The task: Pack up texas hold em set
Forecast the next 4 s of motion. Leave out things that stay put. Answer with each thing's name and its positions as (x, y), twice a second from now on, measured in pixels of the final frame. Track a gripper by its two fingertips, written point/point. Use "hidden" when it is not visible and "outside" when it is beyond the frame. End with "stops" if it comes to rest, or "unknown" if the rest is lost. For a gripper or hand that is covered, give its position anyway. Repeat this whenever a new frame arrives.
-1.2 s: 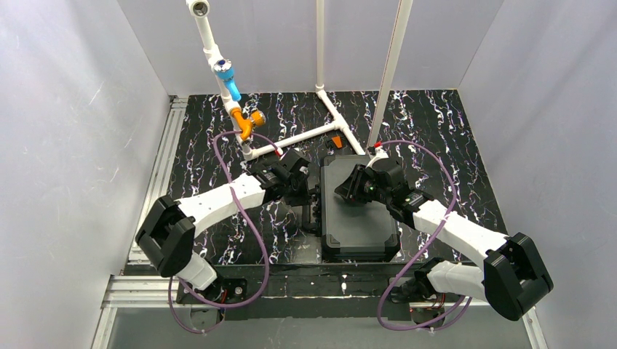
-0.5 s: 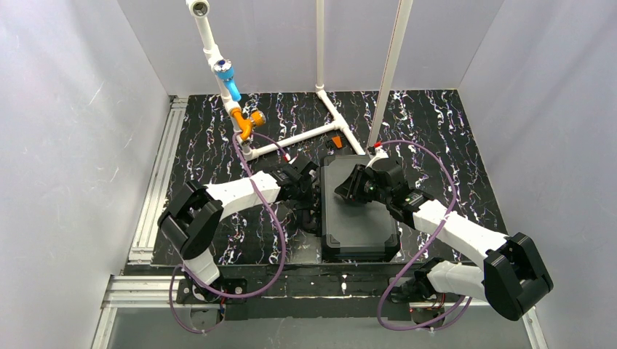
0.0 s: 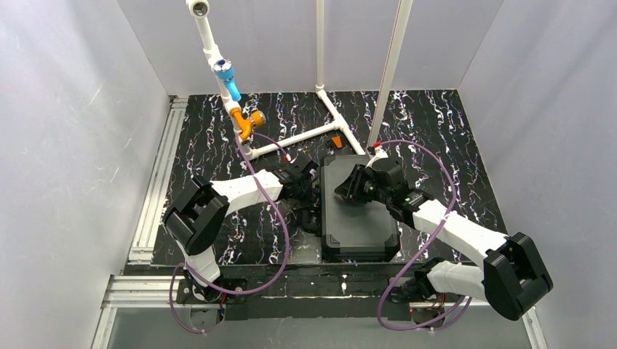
robot's left gripper: (314, 208)/(314, 208) (315, 208)/(315, 208) (317, 209)/(317, 209) (312, 209)/(312, 209) (304, 197)/(310, 197) (279, 186)/(306, 190) (230, 180)/(260, 187) (204, 198)/(236, 204) (200, 197)/(232, 202)
robot's right gripper: (337, 192)/(343, 193) (337, 192)/(343, 194) (337, 192)/(343, 194) (338, 191)/(344, 193) (343, 197)/(351, 198) (342, 196)/(365, 196) (354, 172)/(379, 171) (371, 165)/(396, 167) (378, 169)/(402, 175)

